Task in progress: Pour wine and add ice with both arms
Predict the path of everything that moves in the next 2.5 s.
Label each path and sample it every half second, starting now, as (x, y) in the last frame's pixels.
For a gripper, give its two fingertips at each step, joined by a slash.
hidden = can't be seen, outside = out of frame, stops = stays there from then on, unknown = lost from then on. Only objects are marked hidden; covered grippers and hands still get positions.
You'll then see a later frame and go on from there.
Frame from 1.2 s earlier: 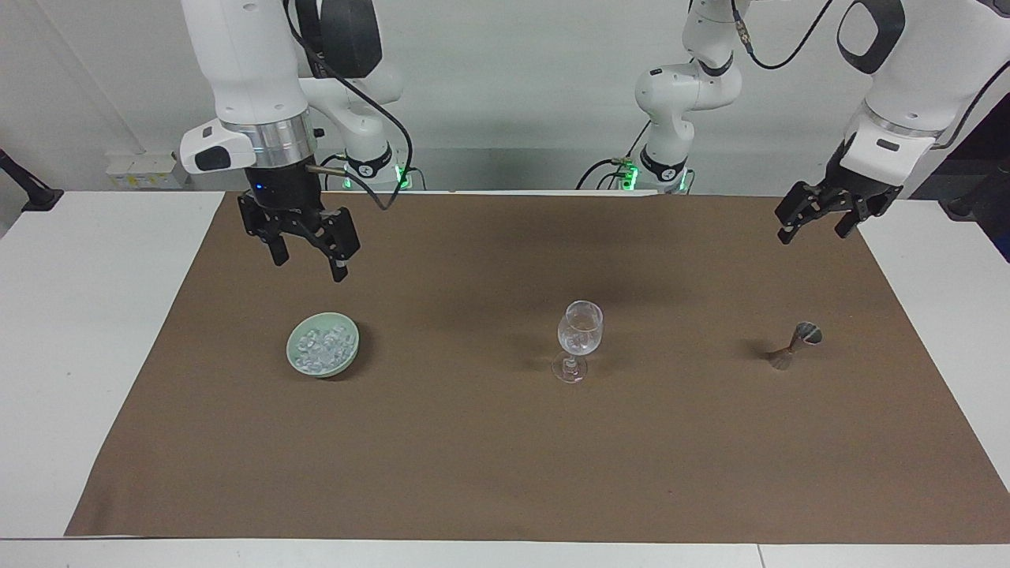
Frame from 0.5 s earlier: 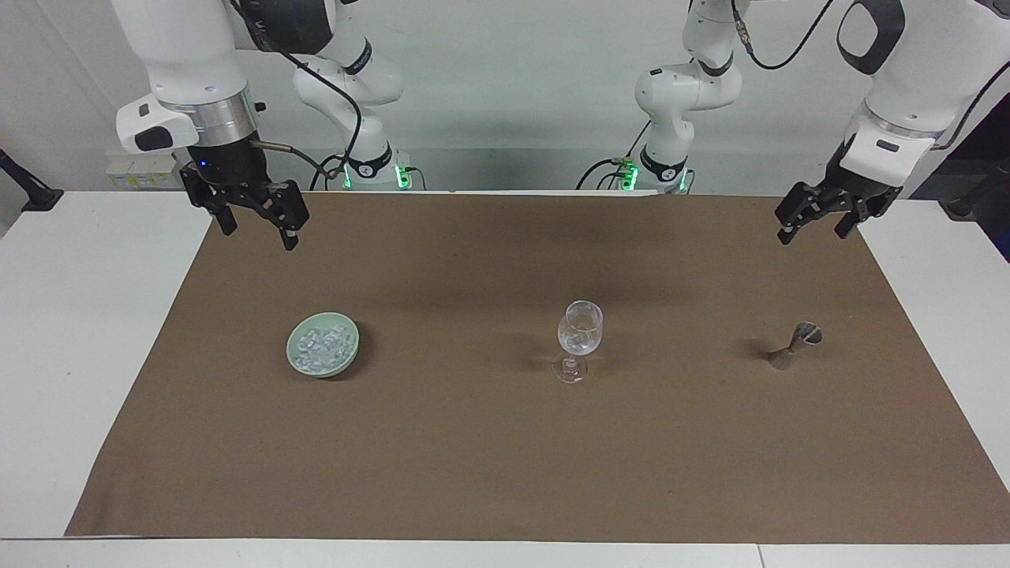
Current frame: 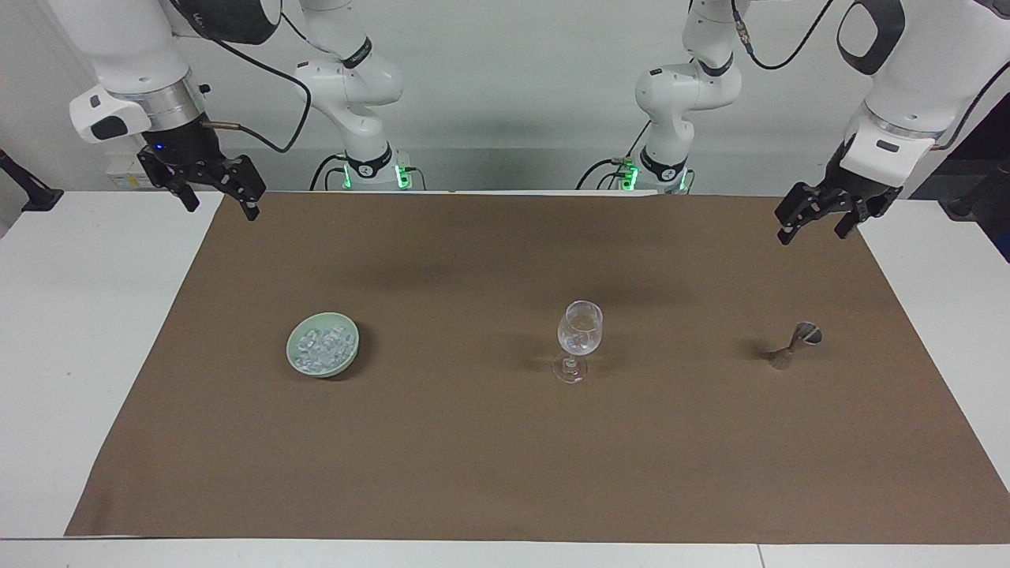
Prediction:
robot's right gripper: (197, 208)/(253, 216) (197, 203)/(251, 210) (221, 191)/(272, 197) stops

